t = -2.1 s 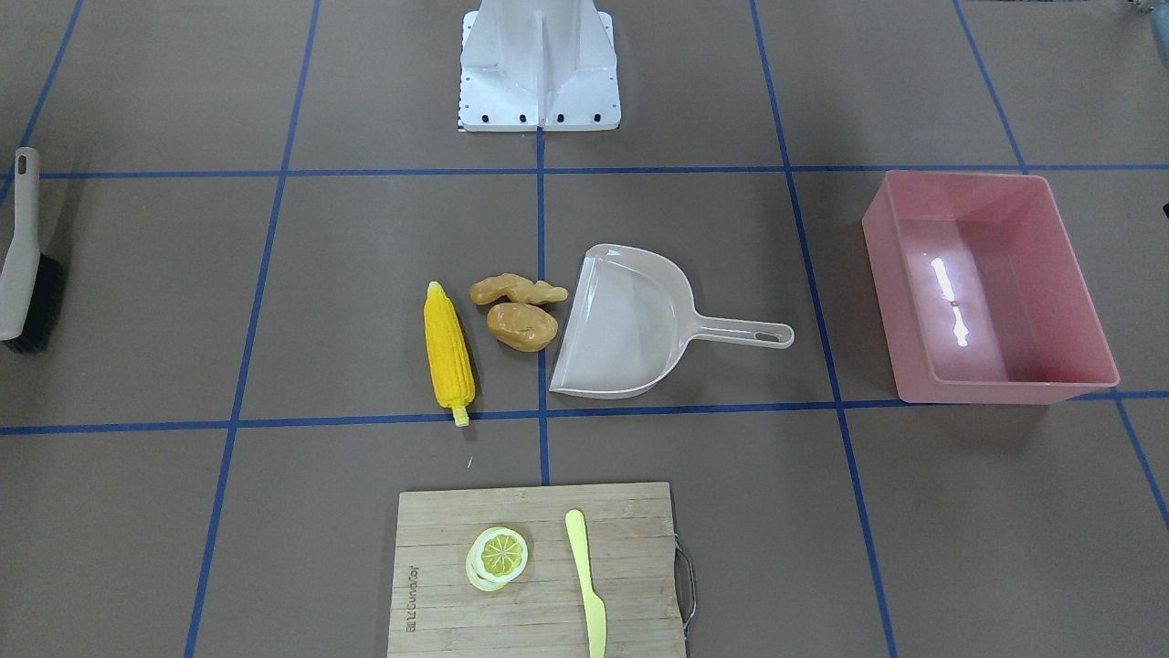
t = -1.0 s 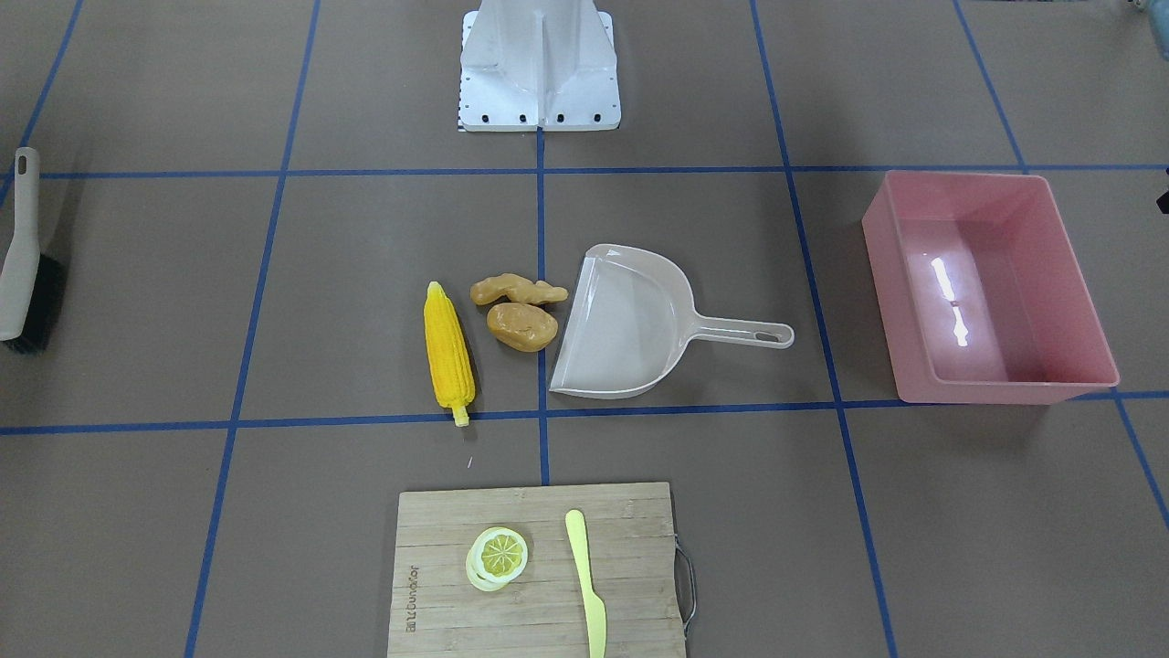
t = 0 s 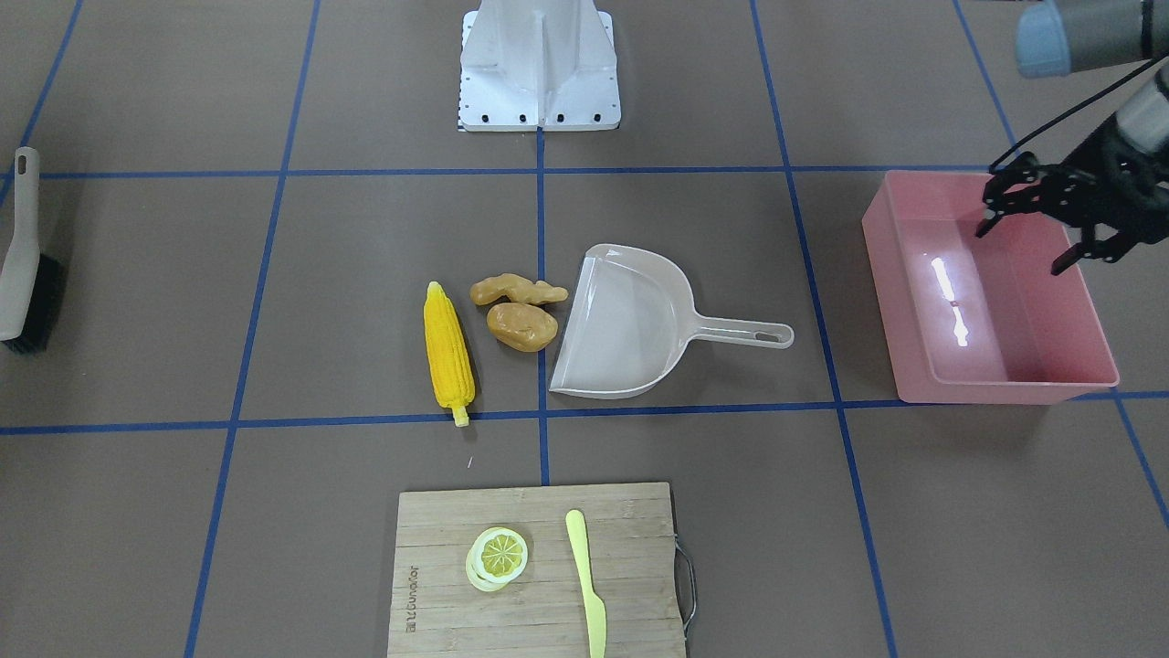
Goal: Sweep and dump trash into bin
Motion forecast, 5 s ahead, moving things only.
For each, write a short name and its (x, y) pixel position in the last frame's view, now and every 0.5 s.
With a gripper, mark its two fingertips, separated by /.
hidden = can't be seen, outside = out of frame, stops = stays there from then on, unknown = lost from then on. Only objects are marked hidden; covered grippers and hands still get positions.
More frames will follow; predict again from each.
white brush with black bristles: (26, 278) (26, 278) (26, 278) (26, 278) (26, 278) (26, 278) (26, 278) (30, 284) (34, 290) (93, 304) (162, 320)
robot's left gripper: (972, 287)/(910, 243) (912, 305)/(866, 246) (872, 328)/(842, 266) (806, 344)/(789, 285) (761, 341)/(747, 282) (760, 343)/(747, 285) (774, 360)/(764, 302) (771, 376)/(760, 317) stops
robot's right gripper: outside outside (24, 186)/outside (47, 191)/outside (71, 192)/(6, 209) (76, 185)/(11, 200) (69, 181)/(12, 192) (56, 190)/(36, 194) (62, 193)/(43, 197) (79, 216)/(58, 220) (148, 234)/(125, 239)

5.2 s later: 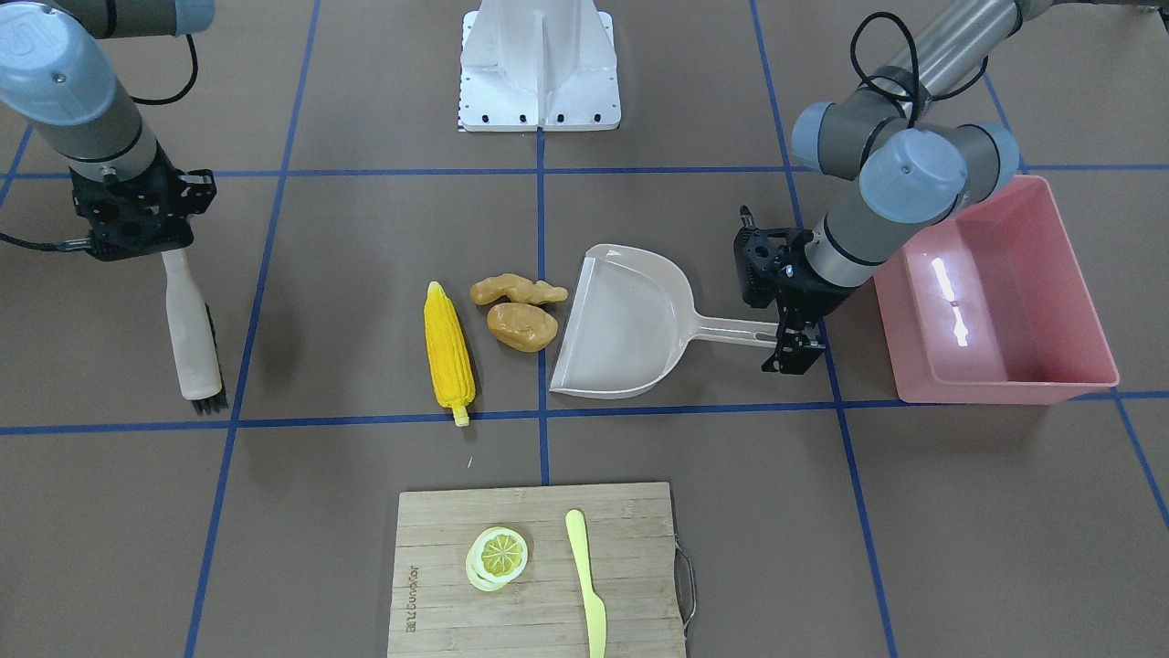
white brush with black bristles: (192, 327) (261, 326) (329, 325) (385, 324) (433, 326) (482, 328) (515, 322) (548, 316) (551, 306) (506, 288) (476, 255)
white dustpan: (636, 324) (635, 332) (634, 340) (634, 347) (635, 348) (636, 349) (638, 348) (640, 346) (646, 341) (658, 331) (664, 318)
yellow corn cob: (447, 351) (447, 351) (447, 351) (447, 351) (478, 344) (512, 336) (549, 329) (586, 321) (612, 313) (620, 305) (626, 292)
brown potato: (522, 327) (522, 327) (522, 327) (522, 327) (533, 324) (550, 320) (587, 315) (624, 309) (652, 301) (665, 291) (673, 279)
tan ginger root: (517, 291) (517, 291) (517, 291) (517, 291) (525, 286) (533, 279) (543, 269) (552, 259) (558, 251) stops
robot's left gripper: (763, 372)/(753, 314) (757, 369)/(748, 314) (748, 354)/(744, 331) (746, 343)/(745, 338) (748, 340)/(748, 338) (748, 338)/(747, 337) (747, 338)/(747, 337) (751, 337)/(751, 336) (753, 335)/(753, 333) (767, 324)/(767, 322) (783, 309)/(783, 307)
robot's right gripper: (185, 227)/(162, 231) (267, 213)/(246, 216) (330, 205)/(311, 207) (389, 233)/(370, 235) (446, 241)/(428, 243) (496, 237)/(478, 239) (537, 225)/(520, 227) (576, 225)/(559, 227) (601, 222)/(584, 223) (578, 214)/(561, 213) (521, 157)/(504, 154)

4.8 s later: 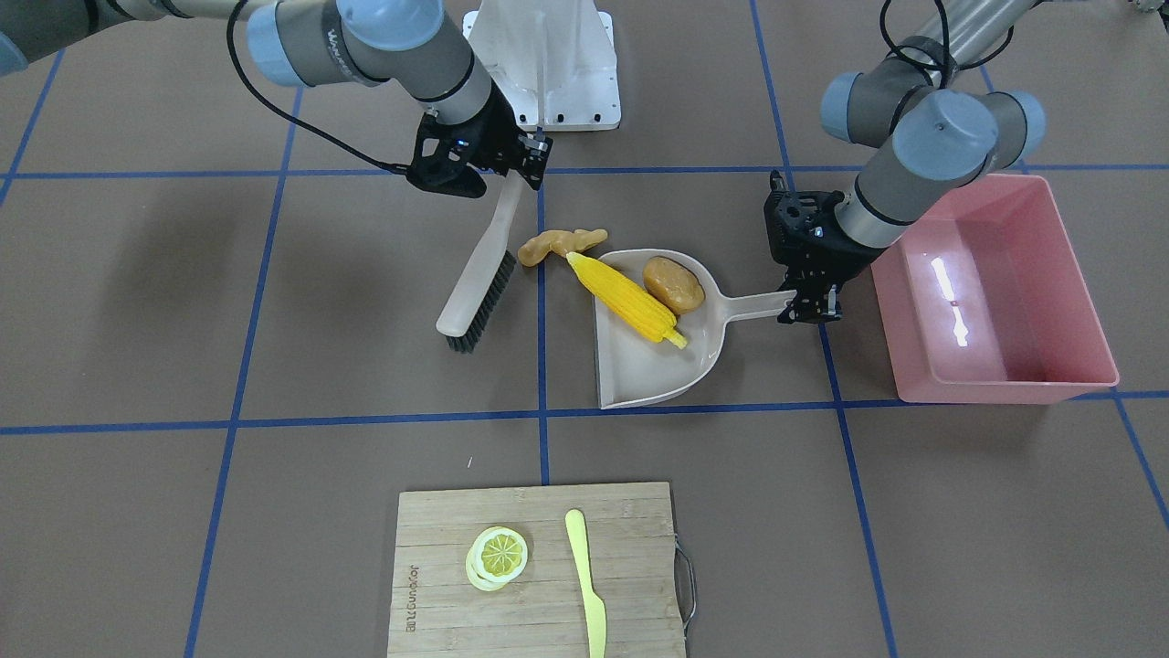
white brush with black bristles: (480, 278) (470, 223) (466, 186) (477, 190) (500, 210) (523, 228) (545, 235) (567, 243) (580, 244) (601, 240) (615, 240)
white dustpan: (665, 325) (664, 308) (664, 292) (666, 281) (671, 276) stops
yellow corn cob: (625, 300) (628, 281) (631, 265) (635, 253) (640, 248) (643, 245) (643, 243) (643, 242) (647, 245) (658, 252) (665, 259)
brown potato: (672, 285) (673, 270) (675, 256) (679, 244) (682, 239) (685, 235) (684, 234) (683, 233) (683, 232) (689, 237) (693, 241)
tan ginger root: (561, 245) (559, 242) (557, 239) (557, 239) (559, 240) (565, 242) (585, 244) (605, 246) (617, 250) (632, 259) (642, 269)
robot's left gripper: (778, 314)/(778, 312) (779, 303)/(779, 301) (774, 290)/(774, 288) (777, 283)/(777, 281) (784, 279)/(784, 277) (783, 270)/(783, 269) stops
robot's right gripper: (538, 183)/(521, 181) (517, 119)/(501, 116) (513, 99)/(497, 95) (519, 105)/(503, 101) (544, 122)/(528, 120) (561, 144)/(545, 142) (579, 149)/(564, 148) (602, 157)/(587, 158) (621, 157)/(605, 158) (641, 153)/(626, 155) (660, 147)/(644, 150)

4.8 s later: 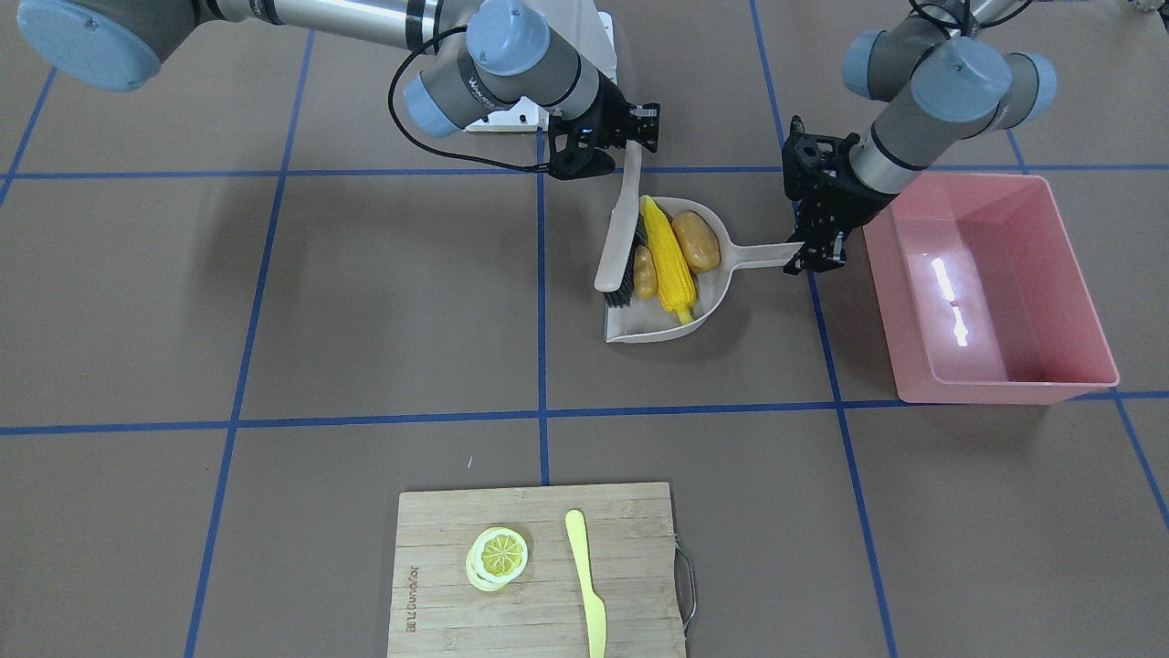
white brush with black bristles: (619, 238) (608, 243) (597, 248) (577, 250) (515, 239) (452, 228) (358, 236) (207, 278) (102, 305) (70, 309) (53, 308)
white dustpan: (672, 269) (670, 269) (668, 270) (667, 271) (671, 274) (674, 278) (733, 279) (891, 276) (1005, 271) (1051, 261) (1078, 248)
yellow corn cob: (667, 258) (663, 260) (659, 262) (656, 264) (660, 266) (664, 269) (721, 267) (870, 259) (981, 253) (1033, 249) (1049, 264)
brown potato: (694, 241) (690, 241) (686, 241) (684, 241) (687, 242) (690, 243) (742, 237) (878, 220) (980, 209) (1028, 206) (1037, 219)
tan ginger root: (643, 267) (640, 271) (636, 275) (635, 278) (638, 281) (642, 283) (704, 286) (868, 289) (987, 289) (1040, 285) (1061, 292)
robot's left gripper: (783, 266)/(783, 264) (783, 266)/(783, 264) (780, 265)/(780, 263) (774, 264)/(774, 263) (769, 262)/(769, 261) (770, 256)/(770, 255) (826, 260)/(825, 258) (984, 239)/(983, 238) (1120, 168)/(1118, 167) (1167, 153)/(1166, 152) (1167, 123)/(1165, 122)
robot's right gripper: (654, 148)/(639, 150) (658, 153)/(642, 155) (641, 161)/(625, 163) (624, 155)/(609, 156) (611, 121)/(595, 124) (554, 78)/(537, 82) (426, 97)/(409, 101) (278, 163)/(264, 166) (179, 179)/(165, 183) (127, 199)/(112, 203) (106, 211)/(89, 214)

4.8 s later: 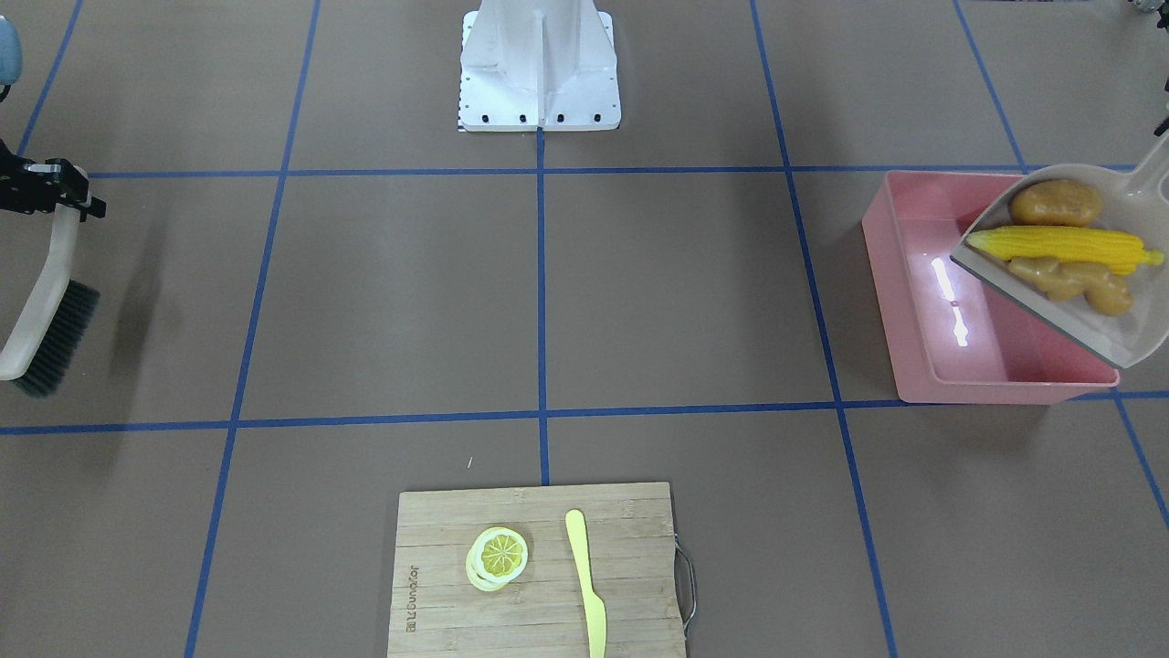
white brush with black bristles: (51, 311) (55, 305) (58, 299) (61, 297) (65, 301) (72, 309) stops
white dustpan: (1078, 256) (1079, 236) (1081, 217) (1071, 198) (991, 188) (825, 197) (759, 222) (694, 247) (636, 269) stops
yellow corn cob: (1063, 247) (1029, 289) (995, 330) (978, 351) stops
brown potato: (1056, 205) (1013, 239) (969, 274) (948, 294) stops
tan ginger root: (1070, 283) (1048, 305) (1026, 327) (1014, 338) stops
robot's left gripper: (1167, 137)/(1165, 136) outside outside outside (1107, 108)/(1105, 107) (933, 185)/(932, 184) (787, 227)/(787, 226) (751, 252)/(751, 250) (745, 263)/(745, 260) (752, 285)/(752, 231) (843, 307)/(814, 254)
robot's right gripper: (106, 213)/(90, 217) (111, 206)/(95, 209) (99, 201)/(82, 204) (91, 202)/(73, 205) (94, 207)/(76, 209) (101, 217)/(83, 219) (109, 218)/(57, 225) (53, 245)/outside outside outside outside

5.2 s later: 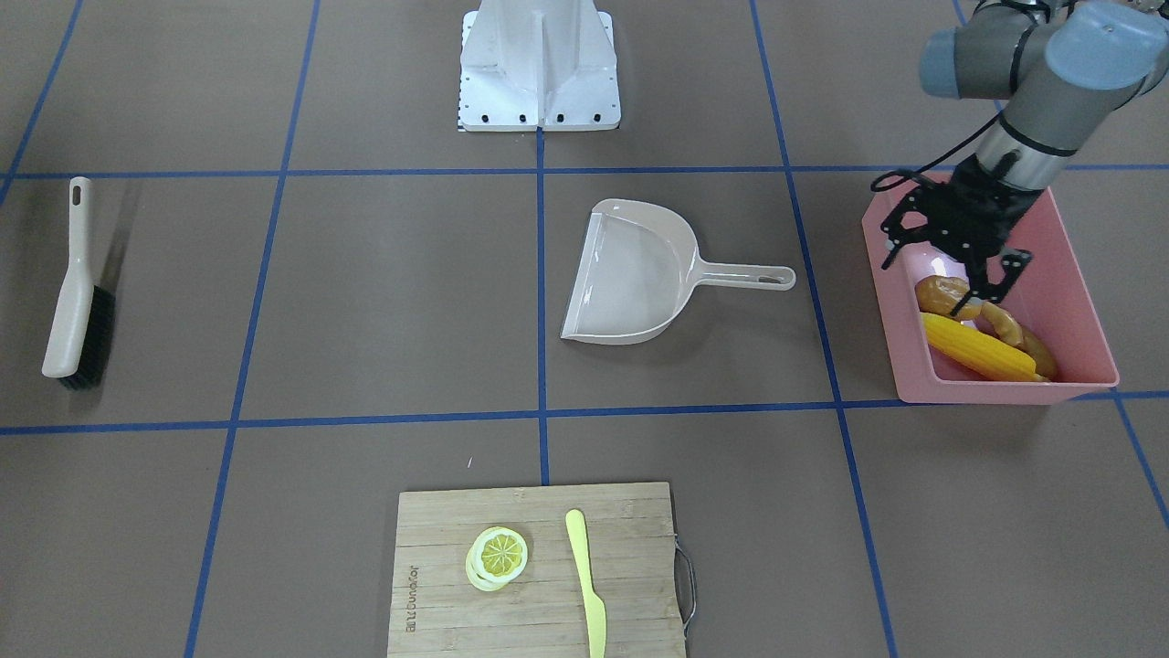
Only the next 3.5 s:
robot's left gripper: (941, 314)/(881, 271) outside/(1101, 244) outside/(1111, 208) outside/(1126, 192) outside/(1164, 179) outside outside outside

